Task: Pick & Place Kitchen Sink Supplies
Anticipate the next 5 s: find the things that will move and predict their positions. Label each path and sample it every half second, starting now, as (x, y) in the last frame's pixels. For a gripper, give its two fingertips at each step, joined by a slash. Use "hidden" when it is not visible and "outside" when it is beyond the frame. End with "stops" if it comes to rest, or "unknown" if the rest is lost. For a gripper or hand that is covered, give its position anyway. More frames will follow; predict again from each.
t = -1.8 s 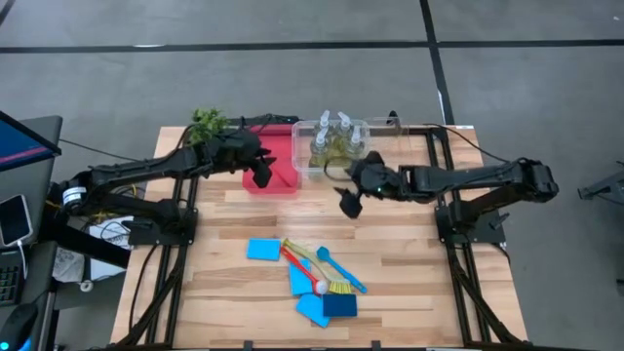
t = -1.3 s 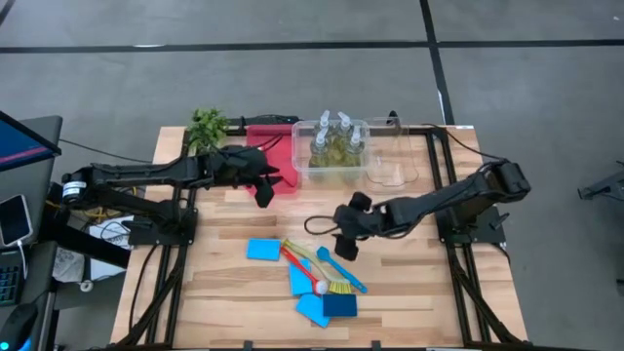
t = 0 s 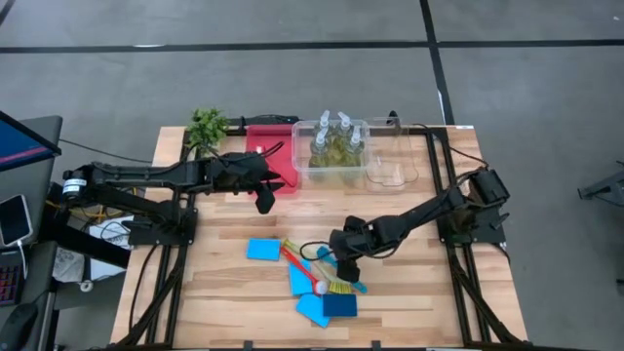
blue dish brush: (340, 269) (340, 270) (346, 250) (348, 242) (348, 242) (348, 242) (347, 241) (336, 223) (325, 205) (320, 195) (318, 194)
left gripper: (286, 184)/(282, 175) (286, 184)/(282, 175) (285, 183)/(282, 175) (285, 183)/(282, 175) (285, 183)/(282, 175) (285, 183)/(282, 175) (286, 183)/(283, 174) (290, 181)/(287, 172) (295, 178)/(292, 170) (297, 182)/(296, 172) (300, 189)/(300, 177)
right gripper: (332, 269)/(340, 257) (335, 268)/(339, 263) (340, 249)/(344, 244) (341, 240)/(345, 235) (341, 241)/(345, 236) (341, 242)/(345, 237) (340, 242)/(343, 236) (329, 224)/(332, 218) (317, 206)/(320, 199) (313, 198)/(317, 192) (313, 199)/(317, 193)

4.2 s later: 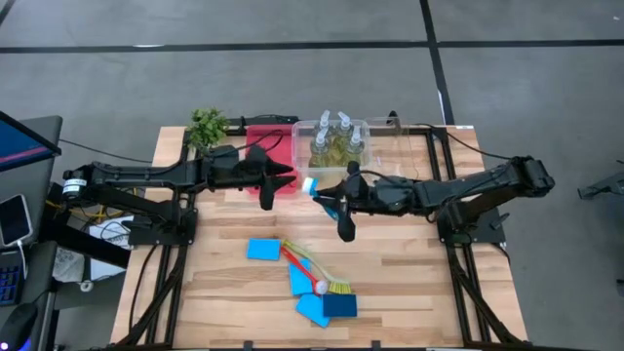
blue dish brush: (321, 198) (319, 194) (317, 196) (314, 199) (312, 202) (312, 198) (313, 195) (315, 192) (315, 189) (301, 178) (276, 152)
left gripper: (296, 177)/(293, 169) (298, 185)/(298, 174) (302, 192)/(302, 179) (306, 200)/(307, 182) (311, 208)/(312, 186) (310, 208)/(312, 188) (309, 208)/(311, 189) (311, 206)/(312, 197) (311, 204)/(311, 198) (301, 195)/(300, 189) (280, 171)/(279, 167)
right gripper: (313, 199)/(316, 192) (313, 198)/(318, 192) (312, 200)/(317, 194) (311, 204)/(316, 197) (310, 207)/(315, 200) (309, 202)/(314, 196) (308, 198)/(313, 192) (309, 202)/(311, 186) (307, 203)/(307, 181) (306, 201)/(306, 178) (306, 196)/(307, 175)

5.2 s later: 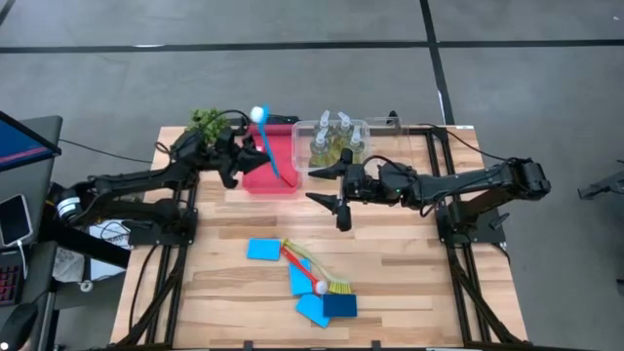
blue dish brush: (265, 139) (268, 146) (270, 152) (271, 158) stops
red dish brush: (305, 271) (305, 271) (305, 271) (305, 271) (305, 271) (305, 271) (305, 271) (305, 271) (304, 270) (305, 267) (311, 255)
yellow-green scrub brush: (319, 267) (319, 267) (319, 267) (319, 267) (319, 267) (319, 267) (319, 267) (319, 267) (319, 267) (320, 263) (326, 237)
left gripper: (271, 159)/(269, 155) (269, 159)/(267, 156) (266, 160)/(265, 157) (267, 164)/(266, 160) (270, 170)/(268, 166) (274, 209)/(274, 202) (276, 244)/(278, 235) (281, 256)/(282, 245) (284, 260)/(284, 248) (286, 260)/(285, 250) (286, 259)/(286, 254)
right gripper: (305, 194)/(307, 174) (305, 193)/(308, 173) (305, 192)/(309, 172) (305, 193)/(309, 173) (305, 195)/(309, 175) (311, 224)/(313, 205) (325, 258)/(325, 239) (338, 286)/(337, 267) (345, 295)/(342, 275) (343, 290)/(343, 270) (341, 283)/(343, 264)

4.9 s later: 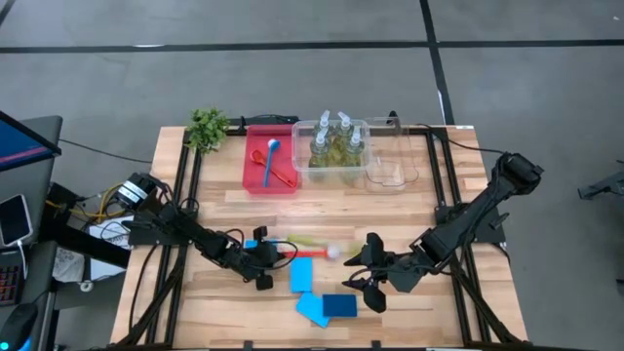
red dish brush: (311, 253) (313, 261) (314, 264) (315, 267) (316, 268) (316, 269) (316, 270) (316, 267) (319, 259) (324, 239) (297, 189)
yellow-green scrub brush: (326, 245) (327, 206) stops
light blue sponge: (301, 274) (302, 286) (303, 288) stops
light blue sponge: (315, 309) (318, 318) (319, 320) stops
left gripper: (286, 257)/(286, 253) (289, 267)/(288, 262) (290, 269)/(289, 262) (291, 270)/(290, 262) (292, 270)/(291, 258) (294, 271)/(293, 256) (296, 273)/(295, 261) (297, 271)/(296, 266) (302, 269)/(300, 264) (306, 255)/(304, 250) (283, 215)/(279, 212)

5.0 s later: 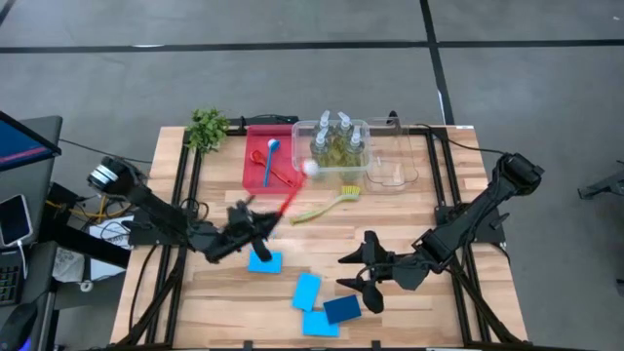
red dish brush: (297, 189) (260, 148) (271, 161) (275, 166) stops
yellow-green scrub brush: (327, 206) (327, 206) (327, 206) (327, 206) (327, 206) (327, 206) (329, 207) (332, 215) (332, 217) (330, 220) (327, 218)
left gripper: (283, 215)/(279, 212) (254, 177)/(250, 175) (261, 169)/(256, 165) (265, 169)/(260, 165) (266, 174)/(262, 170) (267, 178)/(264, 175) (267, 179)/(264, 176) (267, 179)/(264, 176) (267, 179)/(264, 176) (270, 183)/(268, 180) (270, 184)/(268, 181)
right gripper: (335, 280)/(337, 261) (325, 253)/(330, 236) (317, 222)/(325, 208) (315, 211)/(323, 198) (318, 214)/(323, 200) (320, 216)/(324, 201) (323, 214)/(325, 206) (325, 219)/(327, 214) (325, 219)/(328, 214) (320, 222)/(321, 216) (317, 221)/(317, 215)

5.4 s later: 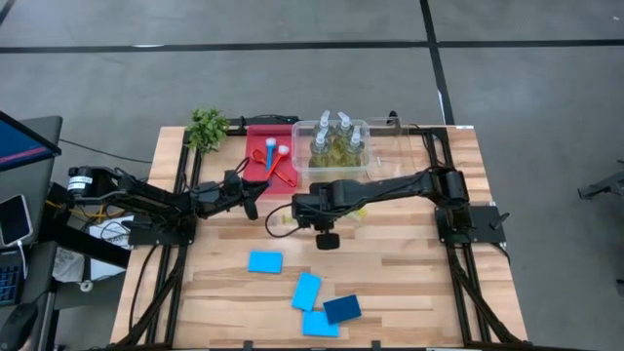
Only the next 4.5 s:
yellow-green scrub brush: (325, 215) (310, 208) (295, 201) (281, 193) (280, 199) (285, 194) (290, 188) (293, 184) (289, 184) (287, 184)
left gripper: (270, 184)/(268, 181) (271, 189)/(269, 181) (272, 195)/(270, 180) (273, 200)/(271, 179) (273, 206)/(274, 185) (274, 203)/(274, 182) (275, 199)/(275, 178) (275, 196)/(274, 176) (270, 190)/(270, 177) (267, 186)/(267, 180)
right gripper: (314, 219)/(314, 214) (307, 212)/(307, 206) (301, 205)/(301, 199) (294, 198)/(294, 192) (293, 203)/(293, 197) (297, 198)/(297, 192) (300, 193)/(300, 187) stops

